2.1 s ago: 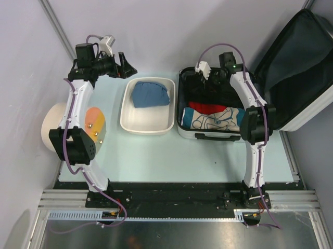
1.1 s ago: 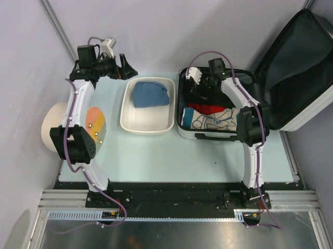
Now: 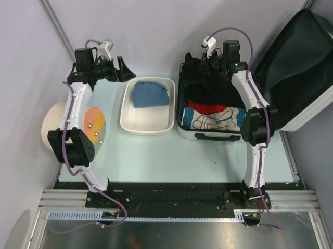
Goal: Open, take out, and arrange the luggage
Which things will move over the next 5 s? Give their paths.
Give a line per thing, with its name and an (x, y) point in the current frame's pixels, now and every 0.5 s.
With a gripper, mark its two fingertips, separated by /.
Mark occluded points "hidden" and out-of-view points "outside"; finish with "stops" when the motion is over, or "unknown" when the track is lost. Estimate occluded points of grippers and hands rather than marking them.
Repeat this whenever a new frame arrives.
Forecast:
black drawstring shorts: (212, 83) (181, 84) (160, 100) (147, 110) stops
teal and cream patterned towel: (216, 119) (216, 119) (216, 119) (216, 119) (216, 119) (216, 119) (216, 119) (216, 119) (214, 116) (193, 97) (173, 77)
robot's left gripper: (123, 74)/(135, 75) (112, 78)/(125, 77) (108, 82)/(120, 82) (105, 84)/(118, 83) (104, 81)/(117, 81) (142, 83)/(153, 92) (185, 94)/(192, 106) (194, 106)/(201, 118) (193, 116)/(194, 118) (190, 87)/(190, 87) (162, 74)/(162, 74)
robot's right gripper: (198, 67)/(198, 67) (165, 72)/(166, 71) (142, 107)/(142, 106) (136, 120)/(136, 119) (135, 114)/(138, 100) (214, 86)/(224, 76) (233, 108)/(242, 101) (234, 118)/(243, 111) (241, 111)/(241, 111) (246, 79)/(246, 79) (213, 58)/(213, 58)

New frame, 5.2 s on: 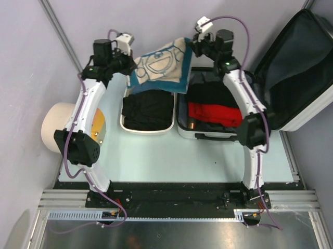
teal and cream patterned towel: (162, 67) (149, 78) (151, 102) stops
rolled black garment: (217, 94) (217, 94) (217, 94) (217, 94) (217, 94) (217, 94) (217, 93) (218, 93) (221, 91) (229, 90) (235, 91)
robot's left gripper: (137, 66)/(137, 66) (136, 93)/(136, 93) (147, 116)/(157, 120) (136, 85)/(150, 93) (140, 88)/(153, 95) (139, 89)/(153, 96) (139, 90)/(153, 96) (139, 90)/(153, 97) (140, 91)/(153, 97) stops
robot's right gripper: (188, 42)/(188, 42) (163, 65)/(163, 65) (165, 84)/(173, 76) (198, 63)/(209, 53) (199, 92)/(208, 83) (192, 98)/(199, 91) (205, 89)/(210, 86) (198, 95)/(205, 91) (205, 86)/(205, 86) (232, 84)/(232, 84) (240, 95)/(251, 94)

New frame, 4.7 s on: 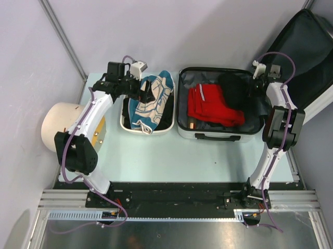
rolled black garment: (236, 91) (235, 91) (233, 92) (235, 92) (240, 91) (236, 82) (191, 54) (151, 91) (148, 73) (150, 81) (148, 82)
robot's left gripper: (142, 92)/(154, 98) (142, 92)/(155, 98) (141, 93)/(154, 98) (140, 94)/(153, 100) (139, 94)/(152, 100) (134, 92)/(148, 98) (124, 90)/(138, 94) (111, 94)/(124, 95) (109, 94)/(122, 94) (107, 98)/(121, 98) (107, 98)/(120, 98)
robot's right gripper: (246, 95)/(247, 95) (238, 88)/(251, 85) (211, 91)/(227, 84) (226, 93)/(241, 87) (237, 89)/(245, 86) (237, 79)/(239, 79) (195, 52)/(196, 51) (150, 88)/(151, 86) (156, 48)/(157, 46) (151, 94)/(151, 92) (148, 80)/(148, 78)

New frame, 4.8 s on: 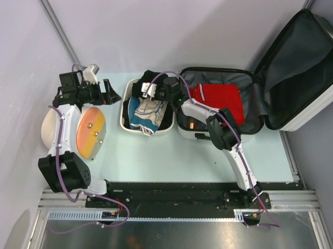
rolled black garment: (150, 85) (148, 92) (150, 109) stops
folded red garment: (215, 105) (215, 105) (215, 105) (215, 105) (215, 105) (215, 105) (215, 105) (215, 104) (216, 103) (210, 91) (197, 84)
robot's left gripper: (107, 98)/(120, 98) (107, 98)/(120, 98) (107, 99)/(120, 99) (126, 93)/(136, 96) (144, 114)/(146, 114) (135, 109)/(146, 110) (132, 95)/(144, 98) (132, 96)/(144, 99) (131, 96)/(143, 98) (130, 82)/(142, 87) (149, 73)/(157, 91)
robot's right gripper: (149, 91)/(150, 89) (150, 95)/(150, 93) (152, 126)/(151, 114) (160, 104)/(162, 91) (161, 116)/(163, 112) (173, 102)/(182, 92) (197, 119)/(207, 107) (199, 118)/(208, 105) (205, 108)/(206, 107) (214, 90)/(216, 87) (194, 80)/(195, 76)

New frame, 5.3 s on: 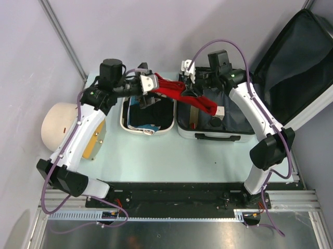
teal and cream patterned towel: (149, 105) (149, 105) (149, 105) (149, 105) (149, 105) (149, 105) (149, 105) (149, 105) (143, 103) (128, 98) (113, 93)
folded red garment: (183, 94) (182, 100) (174, 104) (167, 106) (162, 105) (157, 103) (152, 101) (150, 101) (143, 100) (128, 94) (112, 87)
white plastic tub: (148, 106) (148, 106) (148, 106) (148, 106) (148, 106) (148, 106) (148, 106) (148, 106) (142, 104) (128, 99) (113, 93)
robot's left gripper: (156, 77)/(161, 98) (156, 84)/(159, 106) (160, 90)/(162, 110) (162, 100)/(162, 103) (136, 52)/(137, 55) (150, 109)/(150, 111) (147, 100)/(148, 118) (147, 77)/(161, 87) (144, 108)/(160, 109) (113, 87)/(128, 88) (91, 87)/(107, 87)
robot's right gripper: (180, 93)/(180, 90) (176, 99)/(176, 95) (173, 106)/(172, 102) (172, 105)/(172, 99) (193, 63)/(206, 47) (195, 65)/(208, 52) (194, 69)/(206, 57) (194, 69)/(205, 57) (196, 70)/(208, 60) (200, 70)/(211, 60) (199, 72)/(211, 62)

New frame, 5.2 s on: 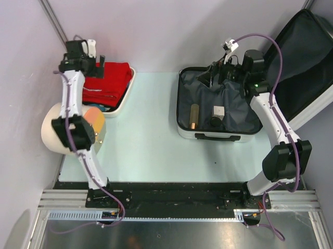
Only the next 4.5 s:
round cream organizer with orange drawers: (73, 130) (73, 130) (73, 130) (75, 128) (76, 124) stops
robot's left gripper: (84, 72)/(102, 74) (84, 92)/(104, 99) (64, 122)/(86, 117) (73, 148)/(87, 134) (77, 135)/(91, 123) (76, 100)/(97, 105) (99, 108)/(105, 123) (95, 108)/(96, 122) (94, 116)/(94, 119) (108, 117)/(108, 118)
robot's right gripper: (196, 77)/(207, 68) (169, 103)/(176, 94) (144, 121)/(148, 113) (143, 118)/(147, 111) (153, 109)/(158, 102) (172, 96)/(179, 89) (193, 102)/(201, 96) stops

